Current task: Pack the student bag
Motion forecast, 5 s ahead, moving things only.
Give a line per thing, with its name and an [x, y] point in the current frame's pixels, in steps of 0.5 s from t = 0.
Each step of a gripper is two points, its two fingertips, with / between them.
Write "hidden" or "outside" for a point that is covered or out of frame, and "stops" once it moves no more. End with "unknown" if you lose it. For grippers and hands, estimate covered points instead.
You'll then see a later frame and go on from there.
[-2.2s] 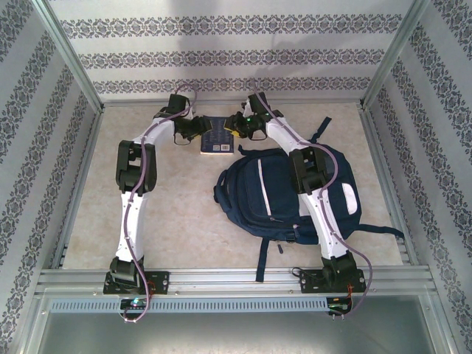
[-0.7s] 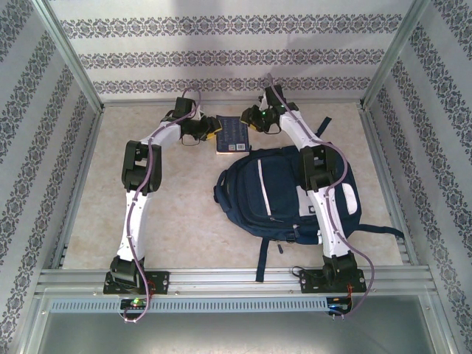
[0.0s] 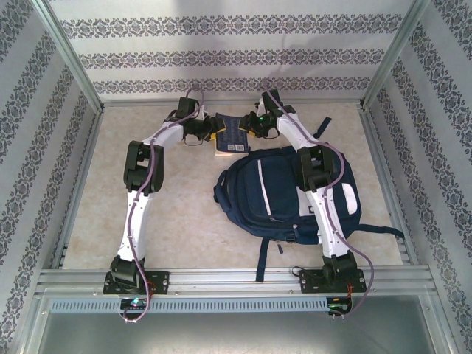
dark blue book: [232, 134] [229, 133] [221, 105] [226, 119] [230, 138] [240, 138] [244, 137] [243, 136] [242, 134] [238, 138] [223, 158]
robot's left gripper: [220, 133]/[225, 128] [224, 131]/[225, 130] [216, 101]/[217, 101] [224, 115]/[224, 115] [229, 135]/[230, 135] [215, 149]/[226, 144] [211, 163]/[219, 149] [219, 159]/[222, 146] [221, 159]/[224, 146] [228, 147]/[229, 142] [210, 150]/[211, 149]
robot's right gripper: [240, 128]/[247, 133] [237, 129]/[245, 134] [237, 116]/[249, 125] [238, 121]/[243, 133] [240, 132]/[239, 137] [250, 134]/[250, 135] [255, 134]/[255, 135] [253, 134]/[254, 136] [255, 133]/[255, 134] [253, 132]/[253, 134] [263, 135]/[267, 142]

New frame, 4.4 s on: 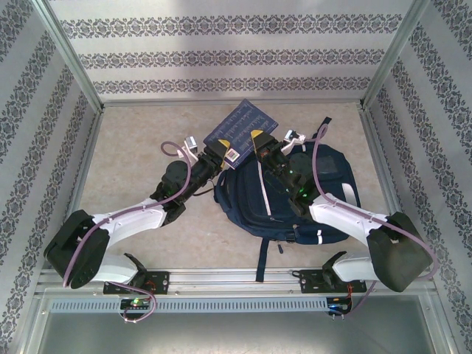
dark blue book: [240, 134] [226, 154] [212, 173] [206, 182] [204, 185] [204, 186] [202, 187] [206, 180] [228, 182] hidden hidden
navy backpack: [289, 195] [289, 195] [289, 195] [289, 195] [289, 195] [290, 194] [290, 194] [288, 190] [281, 185] stops
robot's left gripper: [227, 150]/[228, 143] [223, 148]/[224, 147] [197, 173]/[198, 172] [192, 188]/[194, 187] [191, 187]/[193, 187] [192, 188]/[193, 187] [191, 189]/[192, 188] [195, 185]/[196, 184] [216, 182]/[217, 181] [254, 180]/[255, 179] [265, 181]/[273, 175]
robot's right gripper: [253, 133]/[253, 134] [256, 136]/[257, 141] [257, 150]/[266, 152] [256, 182]/[262, 184] [255, 185]/[263, 186] [261, 182]/[269, 183] [259, 187]/[260, 187] [271, 166]/[271, 167] [273, 158]/[273, 158] stops

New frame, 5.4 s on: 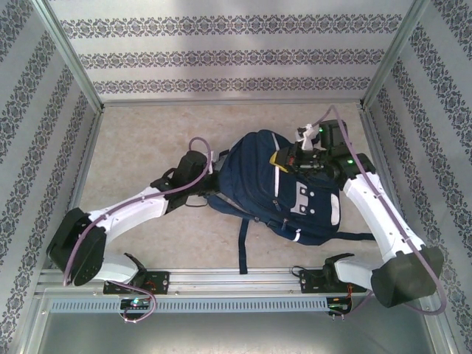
navy backpack: [279, 188] [281, 188] [284, 188] [286, 187] [286, 187] [286, 187] [287, 185] [288, 181] [291, 177] stops
robot's left gripper: [228, 182]/[240, 178] [209, 195]/[221, 193] [230, 212]/[242, 215] [244, 209]/[256, 213] [230, 208]/[240, 211] [225, 207]/[235, 210] [230, 206]/[240, 209] [242, 197]/[253, 205] [247, 203]/[256, 218] [250, 196]/[260, 209] [253, 193]/[259, 199]
robot's right gripper: [272, 160]/[272, 161] [262, 156]/[262, 156] [269, 153]/[269, 153] [274, 150]/[282, 158] [265, 154]/[276, 159] [253, 168]/[260, 172] [260, 158]/[261, 158] [268, 150]/[268, 151] [274, 144]/[274, 144] stops

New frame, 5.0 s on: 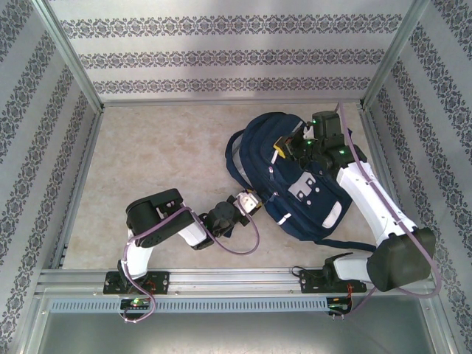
navy backpack: [291, 176] [291, 178] [291, 178] [292, 179] [293, 179] [293, 179] [293, 179] [294, 180] [294, 183] [290, 186] [285, 183]
robot's left gripper: [253, 193]/[259, 199] [254, 194]/[255, 195] [250, 196]/[251, 196] [242, 195]/[243, 195] [252, 197]/[260, 206] [250, 193]/[258, 200] [255, 191]/[255, 192] [249, 193]/[249, 193] [248, 192]/[248, 192] [243, 202]/[243, 202] [240, 213]/[241, 213]
robot's right gripper: [275, 146]/[275, 147] [273, 150]/[273, 151] [276, 152]/[276, 152] [280, 154]/[281, 154] [282, 154]/[282, 154] [278, 153]/[278, 153] [278, 154]/[278, 155] [278, 155]/[278, 156] [277, 156]/[285, 161] [275, 206]/[282, 208] [281, 218]/[287, 220]

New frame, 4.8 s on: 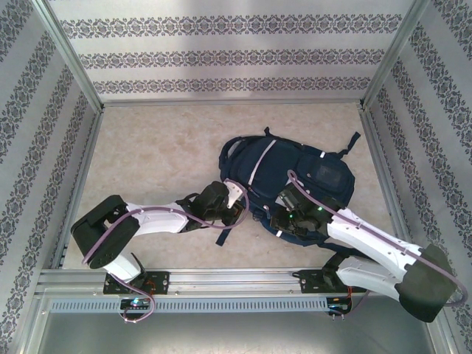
navy backpack: [288, 187] [280, 178] [282, 173] [282, 172] [276, 166] [267, 157] [266, 156] [267, 157] [268, 158] [272, 159] [274, 161]
robot's right gripper: [275, 223]/[282, 225] [291, 211]/[296, 214] [296, 201]/[303, 206] [276, 204]/[286, 218] [279, 202]/[280, 203] [281, 188]/[288, 193] [272, 189]/[280, 205] [262, 186]/[265, 192] [267, 189]/[268, 189] [279, 191]/[279, 192] [281, 186]/[291, 196]

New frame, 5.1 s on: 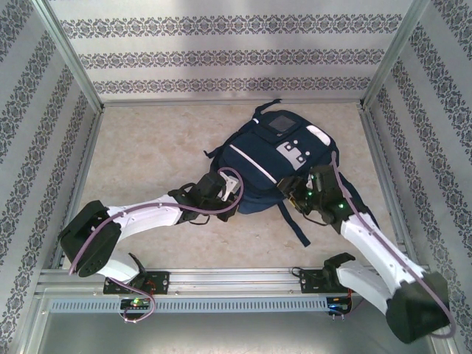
navy backpack: [274, 161] [274, 161] [273, 161] [276, 163] [282, 167] [286, 169] stops
robot's left gripper: [236, 208]/[236, 208] [236, 208]/[236, 209] [235, 208]/[235, 208] [236, 208]/[237, 209] [237, 210]/[237, 210] [239, 211]/[240, 212] [239, 211]/[240, 212] [242, 210]/[242, 210] [244, 205]/[244, 205] [238, 197]/[238, 197] [232, 185]/[232, 185]
robot's right gripper: [279, 187]/[288, 197] [255, 194]/[262, 207] [253, 199]/[254, 199] [265, 204]/[266, 205] [296, 207]/[297, 208] [291, 195]/[299, 204] [259, 202]/[267, 217] [267, 205]/[268, 207] [275, 204]/[276, 205] [278, 205]/[279, 206] [280, 205]/[281, 206]

